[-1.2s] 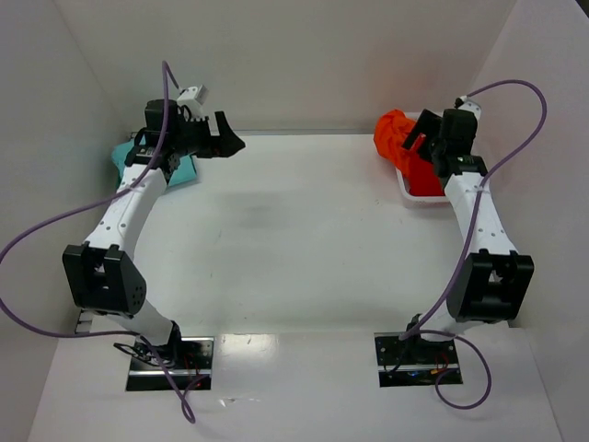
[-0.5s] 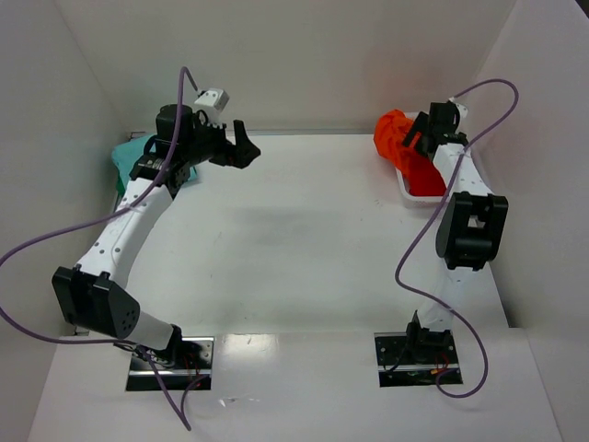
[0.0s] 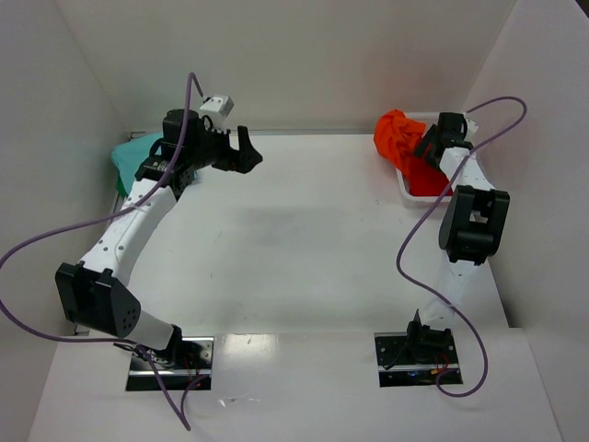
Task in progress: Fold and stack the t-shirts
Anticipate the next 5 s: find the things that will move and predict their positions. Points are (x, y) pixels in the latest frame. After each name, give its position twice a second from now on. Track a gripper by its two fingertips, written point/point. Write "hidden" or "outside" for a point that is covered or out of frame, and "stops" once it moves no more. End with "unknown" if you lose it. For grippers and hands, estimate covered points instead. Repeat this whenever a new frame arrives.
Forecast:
red t-shirt: (430, 168) (430, 168) (443, 140) (386, 145) (320, 157) (322, 160) (315, 149) (299, 162) (243, 190) (247, 181) (268, 179)
left gripper: (242, 126)/(262, 159) (243, 129)/(262, 162) (247, 132)/(270, 167) (261, 135)/(284, 170) (276, 138)/(297, 171) (286, 145)/(289, 159) (269, 129)/(271, 134) (252, 134)/(253, 138) (239, 134)/(240, 139) (241, 115)/(241, 120) (242, 101)/(243, 106)
right gripper: (415, 154)/(429, 165) (422, 165)/(429, 172) (451, 122)/(456, 128) (401, 127)/(404, 133) (341, 140)/(343, 146) (345, 146)/(347, 153) (350, 141)/(352, 148) (358, 135)/(363, 146) (361, 138)/(371, 156) (342, 151)/(359, 168) (310, 168)/(335, 184)

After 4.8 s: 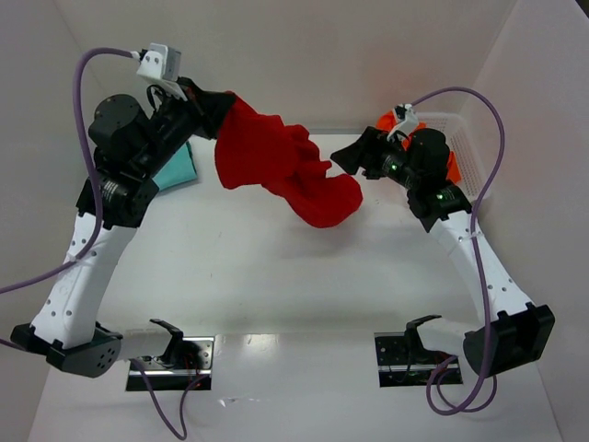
red t-shirt: (284, 162) (250, 197) (266, 190) (271, 190) (273, 200) (339, 178) (336, 160) (328, 158) (339, 168) (342, 173) (340, 164)
left gripper: (234, 95)/(235, 99) (250, 108)/(251, 113) (257, 109)/(258, 113) (262, 111)/(262, 116) (224, 102)/(256, 120) (235, 161)/(262, 184) (272, 185)/(289, 216) (283, 181)/(294, 212) (288, 173)/(305, 204) (295, 181)/(306, 204) (279, 181)/(282, 188)
right gripper: (330, 157)/(351, 173) (289, 179)/(318, 196) (264, 189)/(291, 204) (263, 178)/(286, 194) (271, 155)/(278, 163) (321, 103)/(323, 108) (332, 82)/(334, 87) (331, 80)/(333, 85) (335, 83)/(337, 88) (339, 85)/(341, 90) (348, 87)/(350, 91)

